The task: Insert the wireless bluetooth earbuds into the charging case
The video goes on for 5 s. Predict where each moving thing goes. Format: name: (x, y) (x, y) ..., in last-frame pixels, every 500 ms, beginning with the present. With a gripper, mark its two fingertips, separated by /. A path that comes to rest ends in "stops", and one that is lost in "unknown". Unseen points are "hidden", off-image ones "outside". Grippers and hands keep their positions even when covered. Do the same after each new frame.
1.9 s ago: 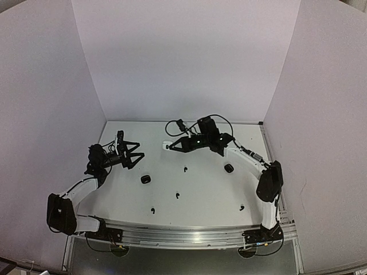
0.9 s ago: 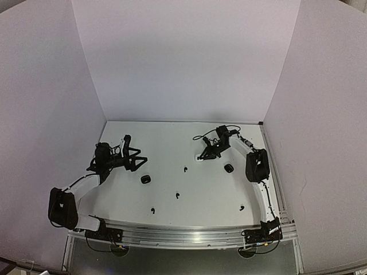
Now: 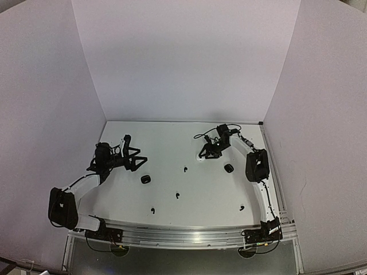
black oval charging case: (229, 168) (229, 168) (229, 168) (229, 168) (229, 168) (198, 148) (172, 145) (162, 146) (157, 146) (155, 146) (153, 147)
left gripper: (141, 151)/(147, 159) (140, 151)/(147, 159) (140, 150)/(147, 159) (140, 150)/(147, 160) (140, 151)/(147, 160) (143, 149)/(150, 157) (148, 148)/(153, 156) (150, 146)/(155, 152) stops
right gripper: (201, 158)/(199, 155) (208, 154)/(206, 152) (225, 169)/(220, 168) (227, 170)/(223, 168) (230, 171)/(226, 168) (198, 150)/(198, 147) (171, 147)/(174, 143) (162, 148)/(165, 144) (157, 149)/(159, 144) stops

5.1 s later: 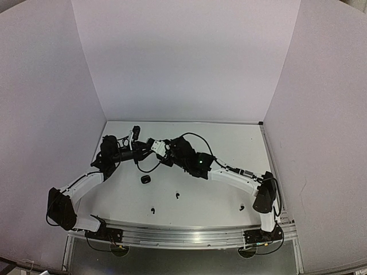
black oval charging case: (153, 147) (157, 157) (156, 159) (155, 161) (156, 160) (157, 162) (156, 163) (155, 164) (155, 165) (156, 167) (156, 168)
left gripper: (153, 146)/(154, 150) (157, 156)/(158, 160) (156, 158)/(157, 163) (155, 160)/(156, 165) (153, 162)/(154, 168) (153, 162)/(154, 168) (154, 163)/(156, 168) (155, 163)/(157, 168) (155, 164)/(157, 169) (155, 166)/(156, 171) (156, 168)/(156, 172)
right gripper: (154, 150)/(157, 144) (162, 159)/(163, 157) (157, 167)/(157, 160) (157, 168)/(157, 163) (157, 166)/(158, 162) (157, 167)/(158, 164) stops

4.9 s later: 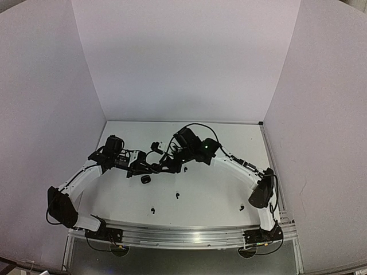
right gripper: (158, 171)/(158, 167) (159, 164)/(159, 163) (158, 167)/(158, 163) (157, 170)/(157, 164) (157, 172)/(157, 166) (157, 173)/(157, 168) (157, 169)/(157, 166) (157, 166)/(157, 164) (156, 165)/(156, 162) stops

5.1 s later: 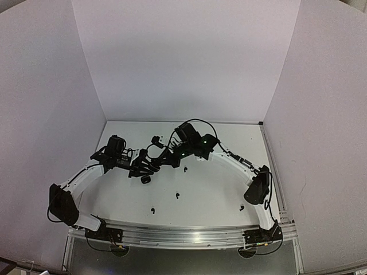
right gripper: (155, 164)/(155, 161) (154, 166)/(154, 163) (155, 166)/(156, 162) (157, 165)/(158, 158) (156, 163)/(159, 153) (196, 157)/(194, 152) (242, 188)/(231, 186) (246, 207)/(236, 203) (245, 209)/(236, 205) (242, 208)/(237, 206) (241, 208)/(238, 206)

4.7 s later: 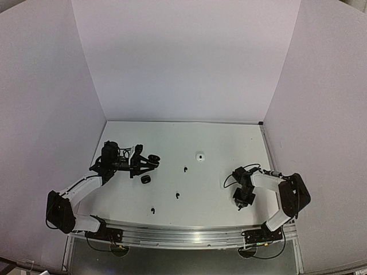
black oval charging case: (154, 160) (154, 161) (153, 162) (152, 158) (149, 154) (147, 152) (146, 151) stops
black earbud: (240, 208) (239, 208) (233, 201) (203, 164) (167, 151) (152, 150) (149, 149) (149, 148) (148, 149) (147, 149) hidden
left gripper: (156, 163)/(155, 168) (156, 165)/(155, 169) (156, 165)/(155, 169) (155, 161)/(154, 166) (153, 156)/(153, 161) (150, 154)/(151, 158) (149, 153)/(150, 157) stops
right gripper: (241, 208)/(238, 206) (241, 208)/(238, 206) (234, 200)/(231, 199) (204, 163)/(202, 161) (167, 151)/(166, 148) (152, 151)/(152, 148) (149, 150)/(149, 147) (149, 150)/(149, 147) (148, 150)/(148, 147) stops

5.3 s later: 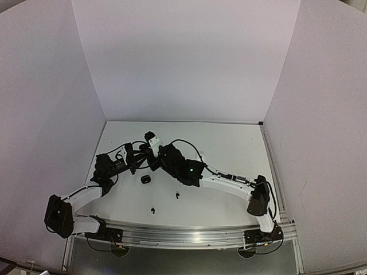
right gripper: (145, 151)/(146, 148) (143, 158)/(147, 150) (171, 154)/(169, 151) (185, 162)/(178, 162) (188, 169)/(180, 169) (188, 170)/(182, 171) (187, 171)/(183, 171) (187, 171)/(182, 172) (186, 173)/(181, 173) stops

